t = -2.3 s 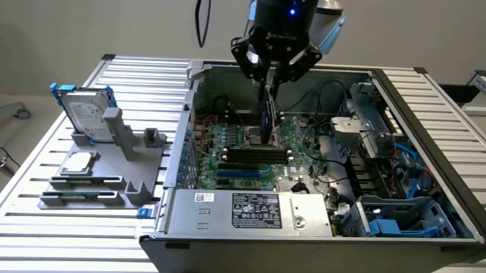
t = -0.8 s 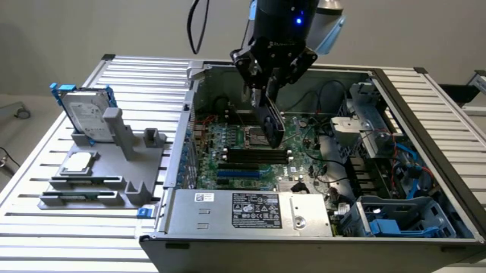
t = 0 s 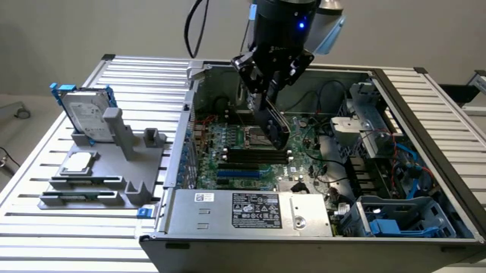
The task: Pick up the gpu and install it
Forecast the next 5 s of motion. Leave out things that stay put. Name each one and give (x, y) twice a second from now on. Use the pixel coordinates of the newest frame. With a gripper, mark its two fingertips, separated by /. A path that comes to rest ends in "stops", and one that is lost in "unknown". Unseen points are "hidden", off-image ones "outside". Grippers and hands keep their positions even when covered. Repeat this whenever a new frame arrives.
gripper: (267, 104)/(259, 106) (266, 105)/(259, 108) (266, 107)/(259, 110) (265, 109)/(259, 112) (265, 110)/(260, 114) (265, 110)/(260, 114) (265, 111)/(260, 115) (264, 110)/(260, 115) (263, 112)/(260, 117) (262, 114)/(260, 120) (262, 117)/(260, 123)

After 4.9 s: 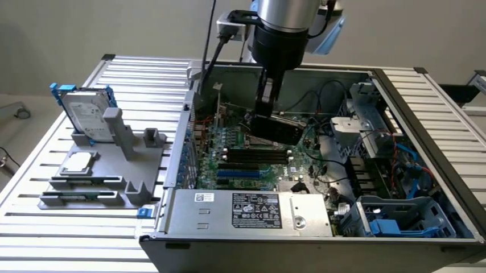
graphics card: (262, 124) (261, 128) (260, 132) (260, 137) (259, 141) (257, 146) (254, 148) (252, 150) (248, 151) stops
gripper: (262, 116)/(260, 122) (261, 119)/(260, 125) (260, 122)/(261, 128) (260, 126)/(261, 132) (260, 133)/(261, 140) (258, 139)/(259, 145) (254, 140)/(254, 147) (253, 141)/(253, 148) (249, 143)/(250, 149) stops

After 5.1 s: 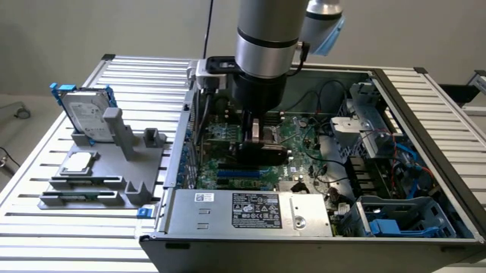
graphics card: (245, 152) (245, 153) (244, 154) (243, 155) (242, 156) (242, 157) (241, 158) (240, 159) stops
gripper: (246, 145)/(247, 152) (246, 146)/(246, 152) (245, 147)/(245, 153) (244, 148)/(244, 155) (244, 149)/(244, 155) (242, 150)/(242, 157) (241, 151)/(242, 158) stops

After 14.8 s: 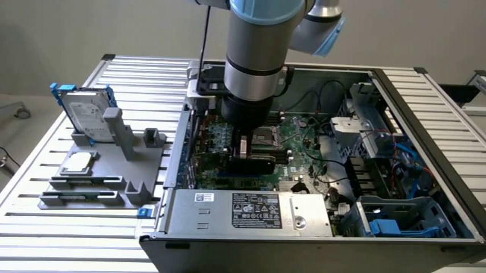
gripper: (236, 156)/(236, 163) (236, 157)/(236, 163) (236, 156)/(236, 164) (236, 151)/(236, 161) (235, 145)/(236, 155) (235, 142)/(235, 150) (235, 145)/(235, 146) stops

